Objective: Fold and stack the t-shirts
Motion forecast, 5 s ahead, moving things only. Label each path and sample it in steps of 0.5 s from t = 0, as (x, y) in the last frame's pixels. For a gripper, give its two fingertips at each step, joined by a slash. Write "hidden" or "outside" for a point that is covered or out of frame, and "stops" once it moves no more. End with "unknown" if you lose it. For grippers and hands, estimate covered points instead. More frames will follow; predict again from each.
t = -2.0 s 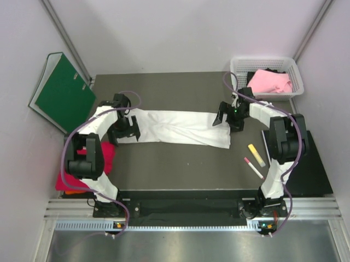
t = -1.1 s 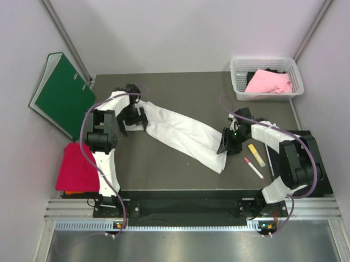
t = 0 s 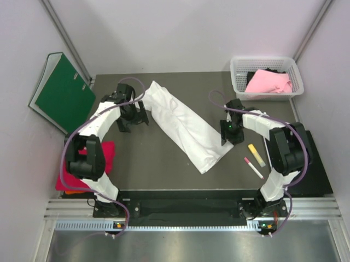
white t-shirt: (187, 127) (185, 130) (185, 138) (185, 139) (184, 137) (183, 136) (183, 136) (183, 136) (183, 135) (188, 128) (190, 126)
robot's left gripper: (131, 131)/(147, 125) (130, 115)/(146, 108) (137, 111)/(151, 104) (142, 107)/(143, 107) (142, 102)/(142, 102) (132, 107)/(147, 102) (133, 131)/(149, 124) (130, 148)/(147, 141) (129, 151)/(147, 144) (135, 162)/(153, 155) (152, 167)/(164, 160)
robot's right gripper: (223, 144)/(233, 144) (224, 151)/(224, 151) (212, 170)/(225, 171) (211, 148)/(226, 149) (213, 147)/(229, 148) (210, 141)/(228, 140) (192, 114)/(207, 114) (180, 102)/(192, 104) (174, 104)/(174, 104) (188, 98)/(188, 98) (203, 102)/(218, 105)

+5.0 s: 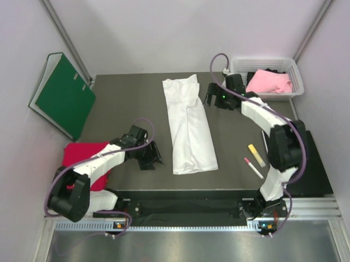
white t-shirt: (190, 126) (190, 126) (190, 126) (190, 127) (188, 129) (188, 129) (188, 127) (186, 118) (185, 110) stops
robot's left gripper: (155, 168)/(164, 163) (177, 167)/(184, 164) (179, 168)/(183, 166) (179, 171)/(179, 171) (174, 172)/(174, 172) (174, 172)/(174, 172) (175, 164)/(175, 164) (176, 138)/(176, 138) (173, 119)/(173, 119) (156, 130)/(172, 124) (159, 140)/(172, 134)
robot's right gripper: (204, 103)/(220, 106) (211, 150)/(224, 157) (207, 161)/(215, 165) (215, 177)/(215, 177) (214, 171)/(226, 175) (209, 170)/(214, 172) (209, 166)/(209, 166) (203, 137)/(203, 137) (198, 116)/(198, 116) (201, 115)/(218, 117) (202, 135)/(214, 138)

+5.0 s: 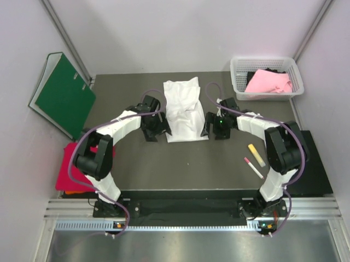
white t-shirt: (185, 111) (184, 111) (189, 124) (189, 129) (188, 122) (186, 117) (185, 112) stops
robot's left gripper: (158, 141)/(171, 135) (173, 141)/(173, 141) (176, 155)/(176, 155) (178, 144)/(178, 144) (170, 121)/(170, 121) (174, 106)/(174, 106) (154, 109)/(165, 99) (158, 120)/(169, 110) (173, 119)/(176, 117) (175, 117)/(175, 117) (169, 122)/(176, 117)
robot's right gripper: (202, 135)/(215, 138) (203, 138)/(203, 139) (208, 154)/(208, 154) (210, 144)/(211, 144) (204, 116)/(205, 116) (200, 101)/(200, 102) (198, 95)/(212, 100) (202, 94)/(217, 100) (202, 107)/(216, 113) (202, 110)/(217, 116) (203, 113)/(217, 118)

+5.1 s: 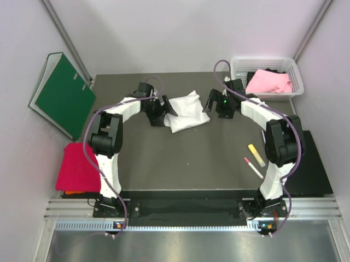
folded red t-shirt: (85, 166) (85, 166) (85, 166) (85, 166) (85, 166) (84, 167) (115, 140) (119, 135) stops
folded orange t-shirt: (86, 172) (86, 172) (86, 172) (86, 172) (86, 172) (86, 172) (115, 143) (119, 139) stops
robot's left gripper: (165, 124)/(177, 115) (143, 123)/(159, 117) (107, 138)/(127, 136) (104, 149)/(120, 151) (98, 155)/(113, 159) (102, 158)/(103, 158) (133, 133)/(134, 133) (135, 127)/(153, 125) (165, 117)/(179, 110) (167, 121)/(180, 114) (165, 123)/(178, 115)
robot's right gripper: (203, 111)/(218, 116) (204, 113)/(220, 117) (195, 119)/(210, 120) (194, 123)/(209, 124) (195, 123)/(210, 125) (195, 123)/(210, 124) (196, 123)/(210, 124) (198, 122)/(213, 123) (200, 121)/(215, 123) (204, 122)/(218, 124) (203, 122)/(218, 124)

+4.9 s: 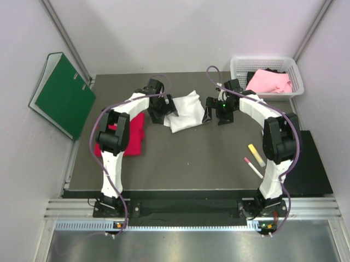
white t-shirt: (185, 112) (188, 112) (169, 121) (142, 124) (130, 131) (122, 132) (121, 134) (119, 134) (119, 133) (119, 132) (118, 129)
robot's left gripper: (164, 123)/(177, 116) (179, 119)/(179, 119) (158, 124)/(159, 124) (135, 119)/(135, 119) (118, 135)/(118, 135) (106, 133)/(106, 133) (104, 139)/(112, 137) (108, 115)/(117, 109) (144, 134)/(144, 134) (143, 125)/(143, 125) (144, 116)/(144, 116)

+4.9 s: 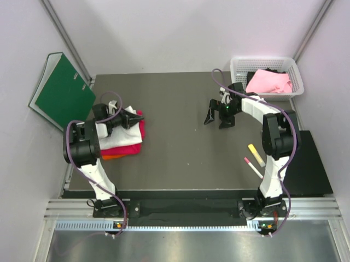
white t-shirt: (118, 129) (119, 130) (120, 131) (121, 131) (121, 130) (120, 131) (118, 138) (115, 149) stops
folded red t-shirt: (120, 134) (120, 134) (120, 134) (120, 134) (120, 134) (119, 135) (117, 143) (115, 154) stops
folded orange t-shirt: (119, 139) (119, 139) (119, 139) (119, 139) (119, 139) (119, 140) hidden hidden hidden hidden (111, 157)
robot's left gripper: (144, 117)/(144, 117) (155, 126)/(155, 126) (154, 126)/(154, 126) (144, 100)/(144, 100) (135, 109)/(135, 109) (126, 119)/(126, 119) (126, 132)/(126, 132) (123, 135)/(123, 135) (143, 127)/(143, 127) (144, 146)/(144, 146) (143, 151)/(143, 151)

